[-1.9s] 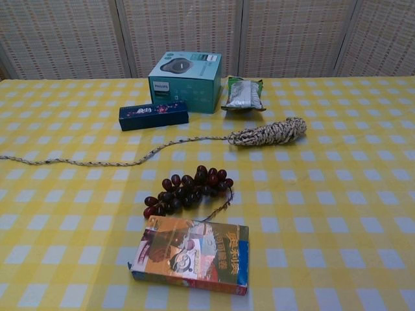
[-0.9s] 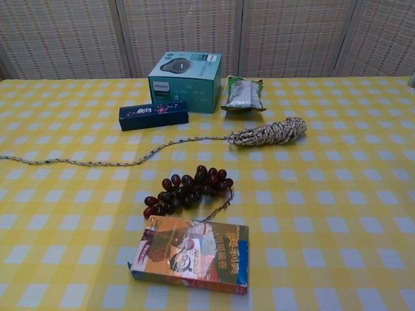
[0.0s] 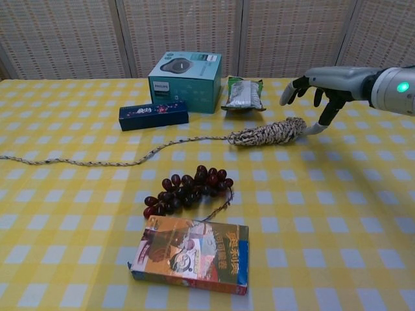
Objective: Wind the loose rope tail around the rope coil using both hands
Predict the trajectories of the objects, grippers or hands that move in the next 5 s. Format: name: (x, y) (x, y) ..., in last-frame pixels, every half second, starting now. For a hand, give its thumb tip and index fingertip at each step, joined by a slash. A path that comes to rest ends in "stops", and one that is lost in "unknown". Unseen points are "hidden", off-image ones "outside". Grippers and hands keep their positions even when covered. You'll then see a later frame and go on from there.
speckled beige rope coil with tail: (259, 135) (259, 135) (259, 134) (267, 135) (278, 123) (290, 113) (294, 114) (294, 115) (294, 117) (294, 120) (296, 122)
left robot hand: outside outside outside outside outside outside (38, 133)/(51, 116) (43, 145)/(53, 130) (51, 156)/(58, 144) (59, 161)/(63, 152) (63, 161)/(65, 154)
right robot hand: (302, 133)/(282, 104) (279, 139)/(262, 114) (275, 144)/(262, 125) (279, 143)/(270, 126) (288, 132)/(282, 115) (300, 122)/(293, 104) (305, 123)/(297, 104) (304, 124)/(297, 106) (303, 126)/(296, 107) (303, 128)/(296, 110) (305, 131)/(298, 112)

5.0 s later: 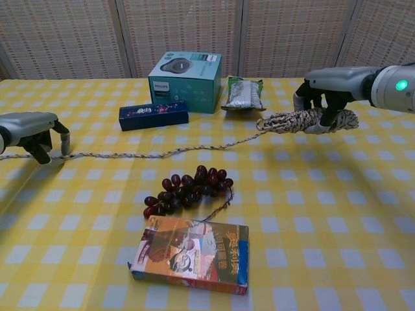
speckled beige rope coil with tail: (296, 122) (298, 124) (297, 120) (287, 91) (258, 69) (212, 68) (177, 74) (154, 73) (136, 69) (132, 74) (159, 50)
left robot hand: (63, 161)/(65, 154) (64, 160)/(65, 155) (61, 153)/(61, 148) (48, 109)/(49, 104) (41, 20)/(44, 19) outside outside outside outside outside outside
right robot hand: (305, 131)/(298, 112) (307, 133)/(300, 114) (306, 128)/(300, 110) (295, 102)/(292, 80) (267, 81)/(267, 56) (222, 79)/(221, 54) (186, 86)/(184, 61) (159, 86)/(161, 60) (139, 82)/(144, 55) (137, 89)/(140, 61) (159, 67)/(165, 36)

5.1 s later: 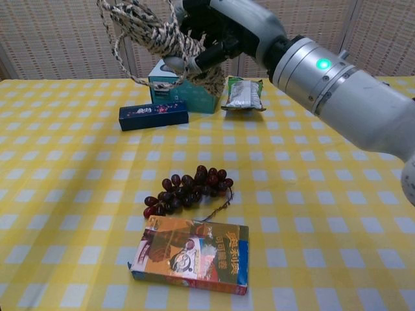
speckled beige rope coil with tail: (165, 44) (217, 10) (237, 5) (248, 6) (223, 6) (189, 9) (164, 18) (139, 30) (130, 44) (150, 31) (175, 13)
left robot hand: outside outside (72, 3)/(70, 0) (64, 5)/(63, 0) outside outside outside outside outside outside (96, 6)/(95, 0)
right robot hand: (165, 61)/(172, 29) (196, 2)/(204, 0) (211, 0)/(219, 0) (219, 0)/(226, 0) (201, 0)/(206, 0) (172, 11)/(177, 0) (153, 29)/(158, 1) (133, 45)/(138, 14) (131, 62)/(136, 28) (140, 40)/(146, 15) (151, 3)/(161, 0)

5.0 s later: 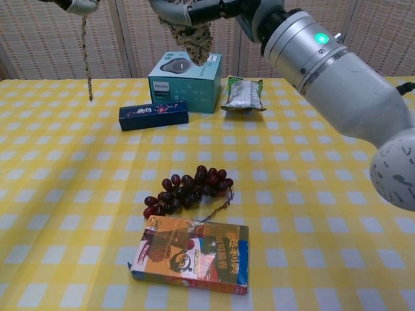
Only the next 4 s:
speckled beige rope coil with tail: (175, 13) (198, 6) (207, 6) (216, 4) (219, 3) (222, 4) (230, 3) (264, 3) (292, 3)
left robot hand: (96, 6)/(95, 0) (82, 32)/(82, 25) (73, 41)/(71, 34) (68, 52)/(66, 45) (67, 49)/(66, 43) (71, 44)/(70, 37) (63, 50)/(78, 13) (42, 54)/(56, 10) outside
right robot hand: (151, 3)/(161, 0) (170, 0)/(180, 0) (178, 0)/(188, 0) outside outside outside outside outside outside

